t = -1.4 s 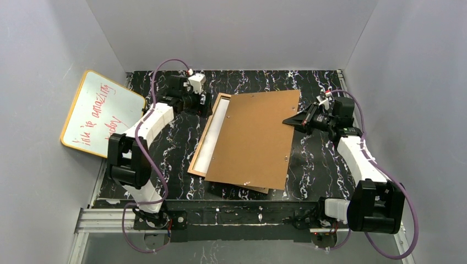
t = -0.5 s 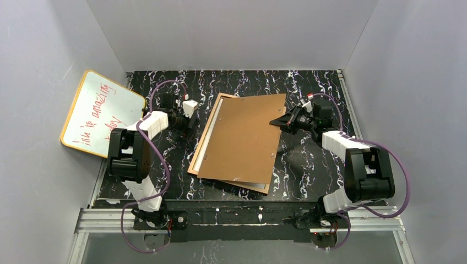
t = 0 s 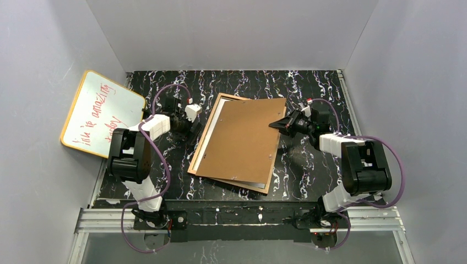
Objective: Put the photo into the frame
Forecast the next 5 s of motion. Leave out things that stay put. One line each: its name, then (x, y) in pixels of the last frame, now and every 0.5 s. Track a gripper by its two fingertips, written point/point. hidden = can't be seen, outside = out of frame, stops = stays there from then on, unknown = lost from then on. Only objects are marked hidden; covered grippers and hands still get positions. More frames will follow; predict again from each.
robot's left gripper: (185, 135)/(197, 143) (186, 135)/(198, 143) (186, 135)/(198, 144) (186, 136)/(198, 144) (187, 136)/(198, 144) (188, 136)/(199, 145) (188, 136)/(199, 145) (188, 136)/(199, 145) (190, 138)/(200, 147) (191, 141)/(201, 149) (191, 142)/(202, 151)
robot's right gripper: (270, 125)/(270, 125) (269, 125)/(269, 125) (267, 122)/(267, 122) (267, 121)/(267, 121) (268, 119)/(268, 119) (267, 120)/(267, 120) (267, 124)/(267, 124) (265, 122)/(265, 123) (260, 117)/(266, 122) (257, 122)/(274, 129) (264, 121)/(282, 127)

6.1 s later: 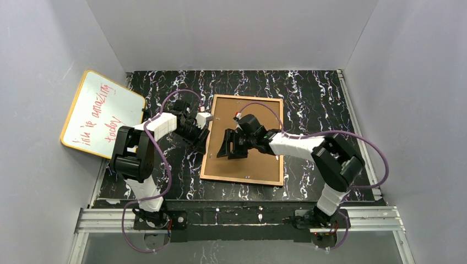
robot's left gripper: (201, 150)/(206, 153) (204, 152)/(207, 153) (205, 152)/(206, 153) (205, 153)/(206, 153) (205, 153)/(206, 153) (205, 153)/(206, 154) (205, 153)/(206, 153) (204, 146)/(205, 147) (207, 133)/(210, 133) stops
robot's right gripper: (218, 155)/(228, 157) (213, 157)/(220, 159) (209, 156)/(215, 157) (208, 155)/(211, 155) (208, 154)/(209, 154) (208, 152)/(209, 153) (208, 150)/(210, 151) (223, 134)/(227, 136) (224, 120)/(228, 122) (221, 118)/(224, 120) (217, 117)/(220, 118)

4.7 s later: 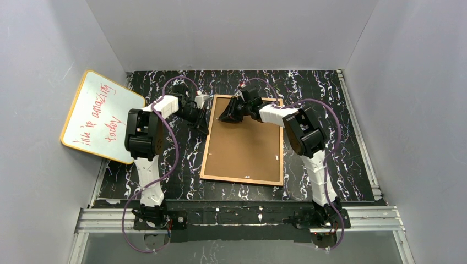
robot's right gripper: (219, 117)/(223, 119) (216, 117)/(219, 118) (212, 120)/(214, 121) (221, 112)/(225, 114) (220, 115)/(223, 117) (216, 116)/(219, 118) (214, 117)/(217, 119) (214, 117)/(215, 118) (214, 117)/(215, 118) (212, 115)/(215, 118) (237, 106)/(246, 115)

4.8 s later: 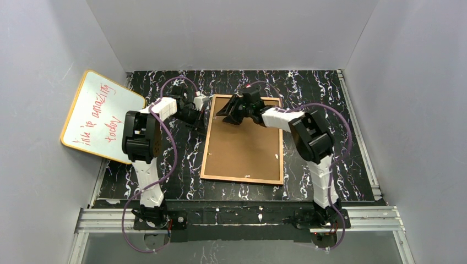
brown backing board: (245, 139) (245, 139) (241, 138) (237, 137) (234, 136) (233, 136) (235, 137) (241, 141) (246, 144) stops
wooden picture frame: (245, 139) (245, 139) (241, 138) (237, 137) (234, 136) (233, 136) (235, 137) (241, 141) (246, 144) stops
robot's left gripper: (208, 135)/(208, 135) (204, 148)/(204, 148) (207, 159)/(207, 159) (225, 177)/(227, 180) (198, 118)/(204, 122) (177, 121)/(181, 121) (182, 128)/(183, 128) (191, 153)/(192, 153) (191, 146)/(195, 149) (194, 149)/(196, 149) (196, 152)/(197, 152)
robot's right gripper: (218, 113)/(224, 119) (277, 103)/(288, 117) (269, 111)/(280, 124) (235, 96)/(248, 104) (277, 103)/(290, 117) (277, 138)/(290, 152) (274, 137)/(286, 152) (284, 120)/(295, 135) (286, 103)/(298, 116) (228, 130)/(240, 136) (205, 136)/(217, 141)

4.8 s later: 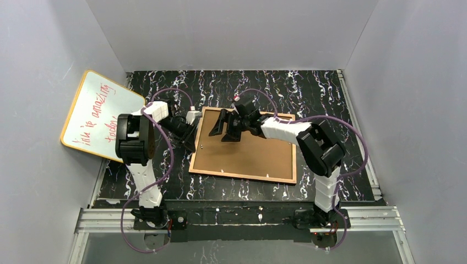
robot's left gripper: (195, 151)/(197, 152) (196, 152)/(196, 152) (196, 152)/(196, 152) (196, 152)/(196, 152) (196, 152)/(196, 152) (196, 152)/(196, 152) (195, 150)/(195, 150) (191, 157)/(191, 157) (193, 165)/(194, 165) (204, 170)/(204, 170) (203, 171)/(203, 171)
robot's right gripper: (210, 134)/(222, 140) (201, 142)/(212, 146) (194, 143)/(204, 146) (193, 143)/(202, 147) (192, 143)/(202, 147) (192, 141)/(201, 145) (194, 137)/(203, 142) (259, 103)/(270, 115) (286, 118)/(296, 133) (253, 101)/(265, 113) (300, 97)/(311, 112)

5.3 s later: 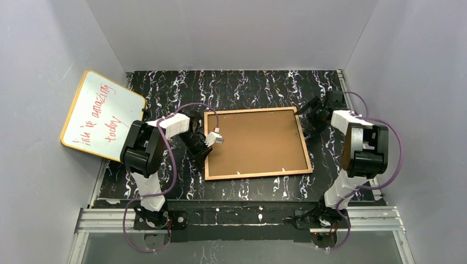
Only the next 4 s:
brown backing board: (254, 143) (241, 134) (236, 133) (237, 133) (239, 137) (246, 139) stops
wooden picture frame: (254, 143) (241, 134) (236, 133) (237, 133) (239, 137) (246, 139) stops
robot's left gripper: (202, 172)/(202, 172) (206, 178)/(207, 178) (205, 141)/(207, 144) (183, 125)/(184, 126) (187, 138)/(189, 138) (200, 164)/(201, 165) (202, 153)/(203, 153) (205, 159)/(205, 159) (205, 159)/(206, 159)
robot's right gripper: (295, 114)/(305, 128) (256, 90)/(269, 100) (284, 92)/(297, 105) (278, 136)/(290, 150) (273, 130)/(283, 145) (280, 114)/(290, 128) (264, 115)/(275, 125) (224, 144)/(235, 150) (208, 148)/(218, 153)

